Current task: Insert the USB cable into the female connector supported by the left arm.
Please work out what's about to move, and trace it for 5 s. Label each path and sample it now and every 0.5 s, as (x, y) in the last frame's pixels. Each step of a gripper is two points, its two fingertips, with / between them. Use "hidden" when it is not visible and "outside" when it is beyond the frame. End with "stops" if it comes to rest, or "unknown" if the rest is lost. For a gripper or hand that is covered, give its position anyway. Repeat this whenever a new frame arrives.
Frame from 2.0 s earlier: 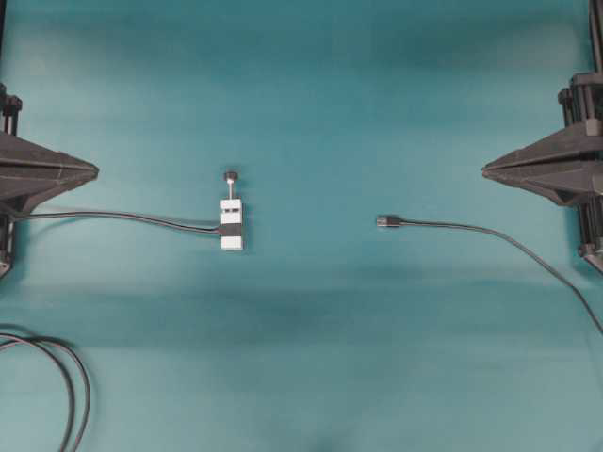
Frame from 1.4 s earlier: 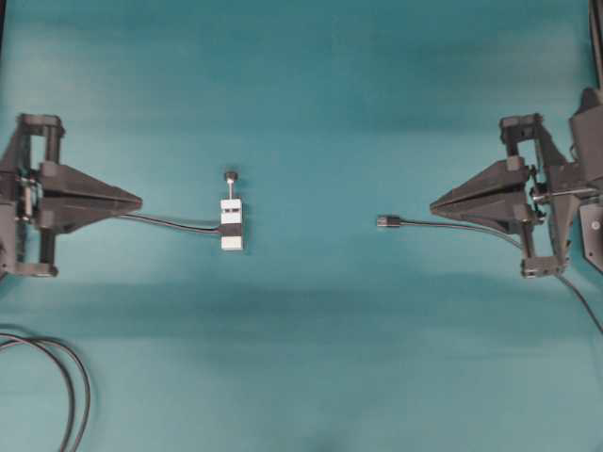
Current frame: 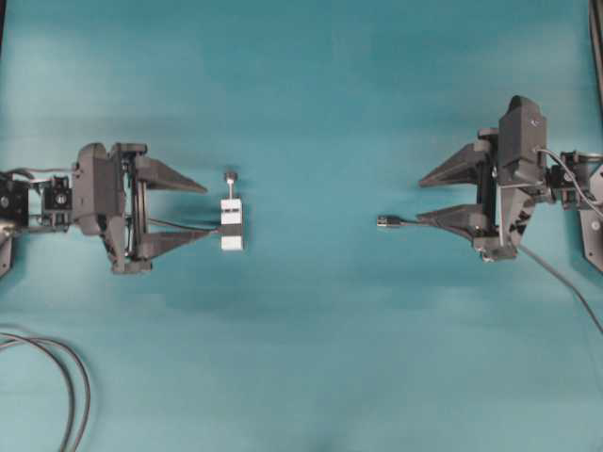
black USB cable plug: (390, 221) (390, 221) (390, 221) (390, 221) (390, 221) (390, 221) (382, 220) (361, 219) (340, 218) (319, 221) (300, 225)
robot's left gripper: (210, 184)/(211, 239) (207, 183)/(209, 236) (206, 184)/(208, 236) (208, 186)/(210, 238) (210, 186)/(211, 238) (211, 186)/(213, 237) (211, 187)/(213, 236) (212, 188)/(214, 236) (217, 195)/(217, 243) (217, 198)/(217, 246) (223, 199)/(223, 247)
robot's right gripper: (420, 215)/(425, 172) (402, 228)/(406, 186) (398, 232)/(403, 192) (395, 230)/(399, 196) (401, 234)/(402, 213) (402, 235)/(403, 215) (401, 234)/(402, 218) (374, 230)/(375, 214) (347, 223)/(347, 206) (322, 228)/(323, 211) (301, 234)/(302, 217)

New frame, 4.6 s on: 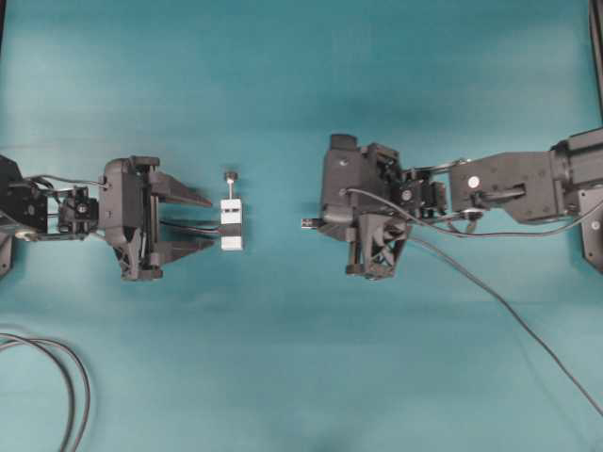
black USB cable plug: (315, 223) (295, 225) (276, 227) (266, 229) (261, 229) (254, 230) stops
robot's left gripper: (218, 199)/(218, 247) (223, 199)/(223, 247) (224, 198)/(224, 246) (225, 198)/(225, 246) (228, 198)/(228, 245) (228, 198)/(228, 246) (228, 198)/(228, 246) (228, 197)/(228, 246) stops
robot's right gripper: (318, 230)/(319, 214) (296, 234)/(297, 217) (278, 235)/(279, 219) (266, 235)/(267, 219) (262, 235)/(263, 218) (255, 236)/(256, 219) (254, 235)/(254, 219) (253, 235)/(253, 219) (252, 237)/(253, 220) stops

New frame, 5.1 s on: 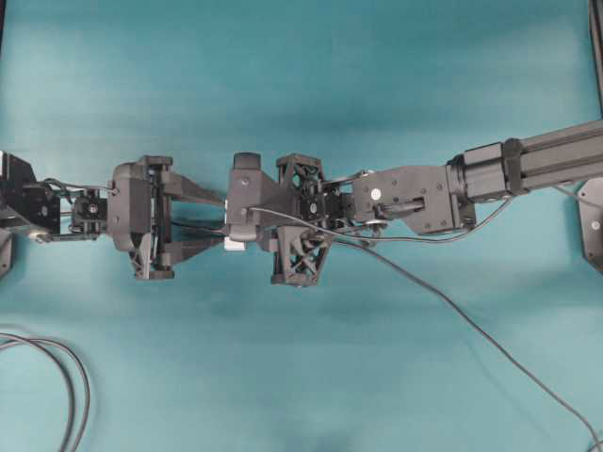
black USB cable plug: (251, 232) (252, 232) (254, 232) (255, 233) (260, 233) stops
female connector in white clamp: (235, 221) (236, 222) (238, 223) (240, 224) (244, 225) hidden (248, 224) stops
robot's left gripper: (233, 197)/(233, 246) (236, 201)/(235, 250) (242, 204)/(240, 252) (242, 204)/(240, 253) (246, 205)/(244, 253) (236, 206)/(234, 256) (195, 204)/(191, 254) (161, 189)/(159, 240) (117, 170)/(115, 227) (78, 155)/(75, 217) (75, 154)/(73, 216)
robot's right gripper: (248, 239)/(248, 222) (243, 239)/(243, 222) (241, 239)/(240, 222) (242, 239)/(241, 222) (246, 242)/(246, 219) (259, 245)/(259, 201) (337, 238)/(336, 193) (393, 234)/(392, 187) (448, 226)/(446, 178) (479, 223)/(477, 173) (510, 218)/(507, 166)

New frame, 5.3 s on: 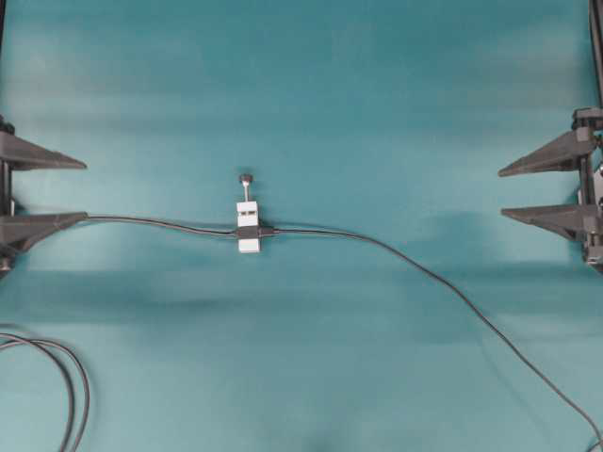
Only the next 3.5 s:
robot's left gripper: (79, 157)/(77, 219) (91, 176)/(86, 236) (92, 191)/(84, 250) stops
robot's right gripper: (510, 218)/(507, 167) (515, 239)/(507, 185) (514, 243)/(507, 192) stops

